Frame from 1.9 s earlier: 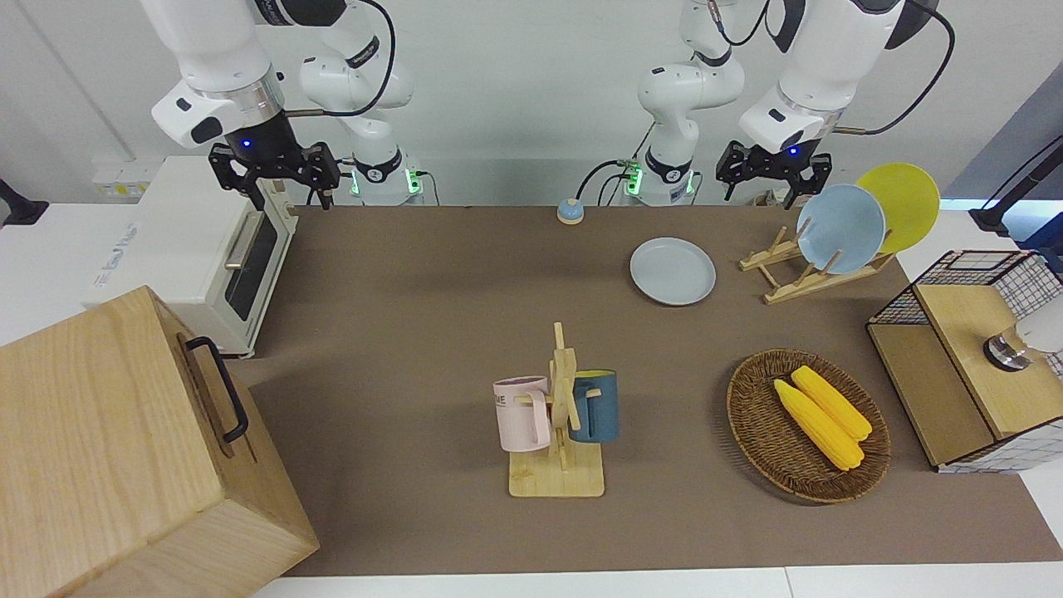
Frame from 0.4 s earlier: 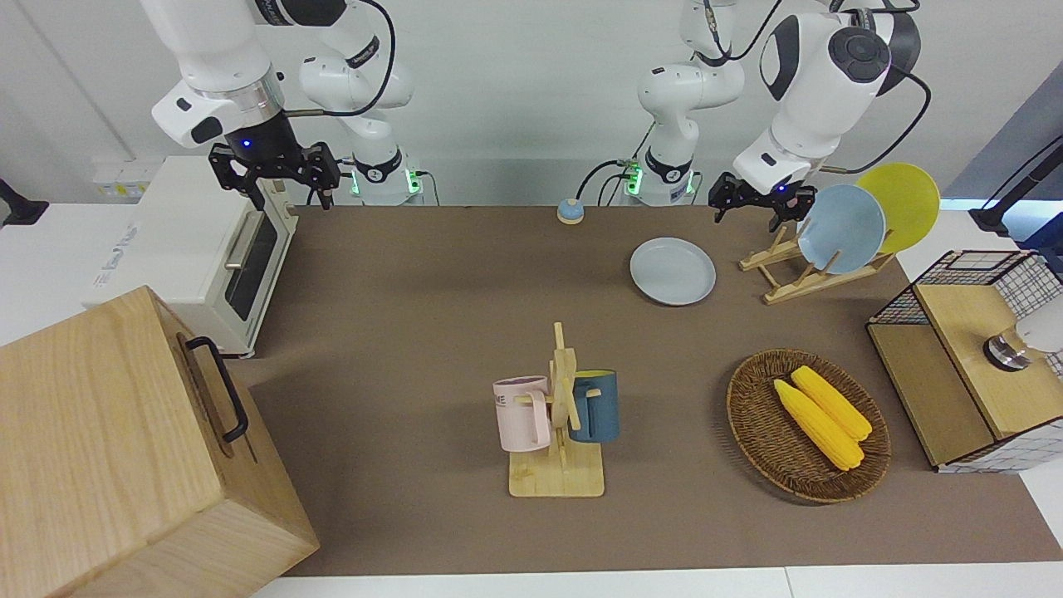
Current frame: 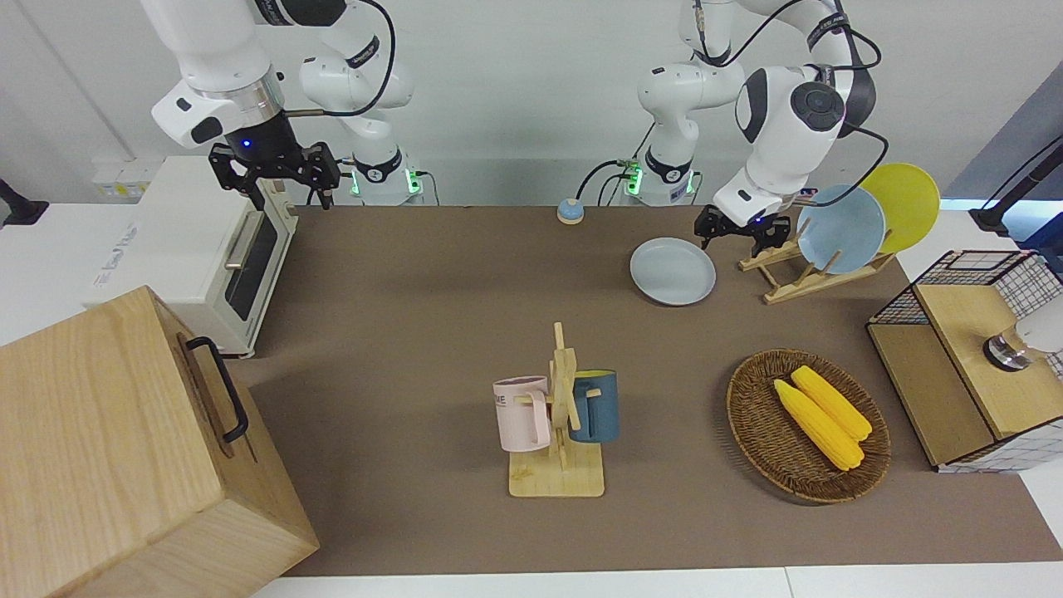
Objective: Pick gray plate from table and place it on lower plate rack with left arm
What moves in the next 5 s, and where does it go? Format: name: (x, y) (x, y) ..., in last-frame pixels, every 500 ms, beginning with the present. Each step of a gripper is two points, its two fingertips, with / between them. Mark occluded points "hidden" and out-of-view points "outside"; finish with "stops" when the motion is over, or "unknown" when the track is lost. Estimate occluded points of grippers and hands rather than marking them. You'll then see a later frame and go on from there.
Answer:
gray plate: (673, 271) (673, 271) (673, 271) (673, 271) (672, 273) (671, 276) (674, 274) (684, 262) (698, 243) (712, 223) (733, 211)
robot's left gripper: (706, 246)/(752, 253) (696, 268)/(739, 275) (693, 279)/(734, 286) (688, 286)/(728, 293) (703, 292)/(713, 293) (706, 291)/(710, 292) (714, 281)/(715, 281) (728, 263)/(728, 263) (744, 246)/(745, 246) (763, 221)/(763, 221) (776, 207)/(777, 207)

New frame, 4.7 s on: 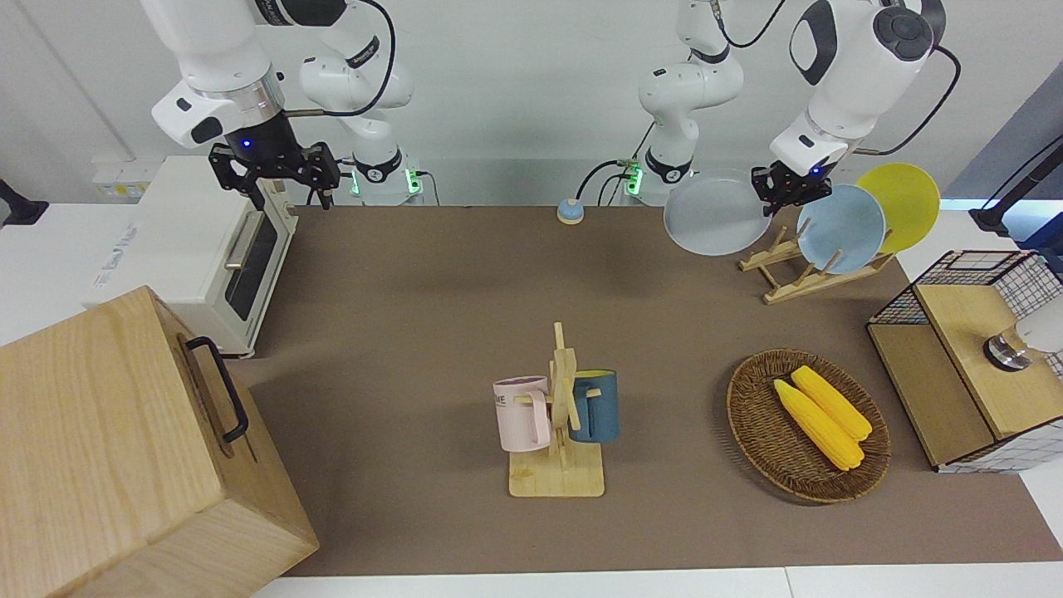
gray plate: (718, 214) (746, 208) (777, 201) (806, 196) (810, 204) (810, 219) (808, 231) (804, 242) (798, 250) stops
robot's left gripper: (768, 213)/(768, 213) (787, 201)/(788, 201) (831, 186)/(832, 186) (861, 166)/(861, 166) (856, 172)/(857, 172) (853, 183)/(853, 183) (846, 199)/(847, 199) (840, 211)/(840, 210) (829, 221)/(830, 221) (822, 228)/(830, 224) (804, 236)/(846, 213)

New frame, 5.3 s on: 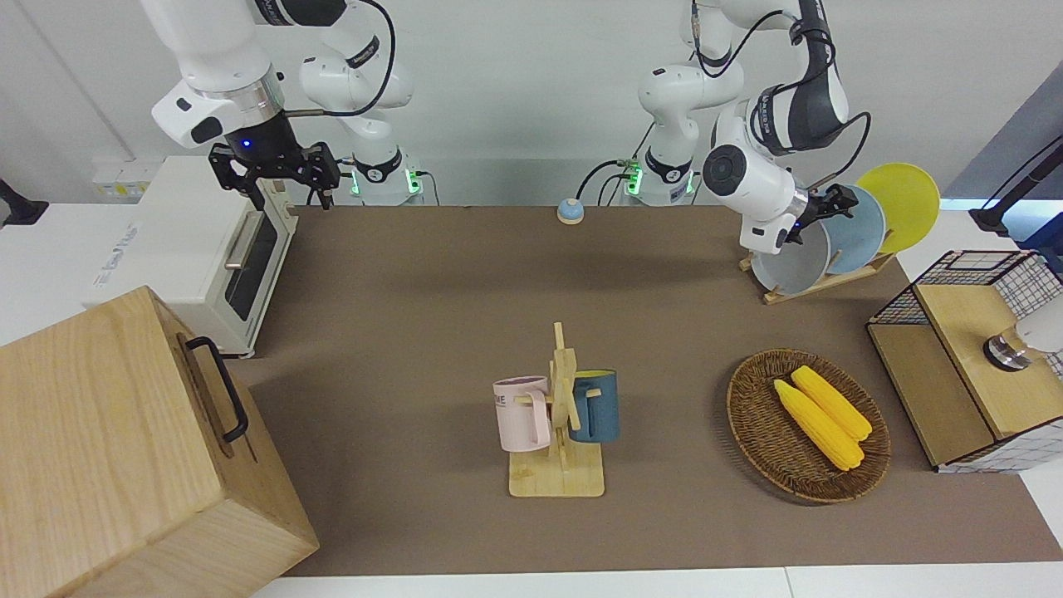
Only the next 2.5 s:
robot's left gripper: (803, 237)/(848, 213) (780, 236)/(829, 213) (726, 225)/(780, 219) (745, 199)/(800, 206) (754, 187)/(810, 194) (754, 187)/(810, 194)

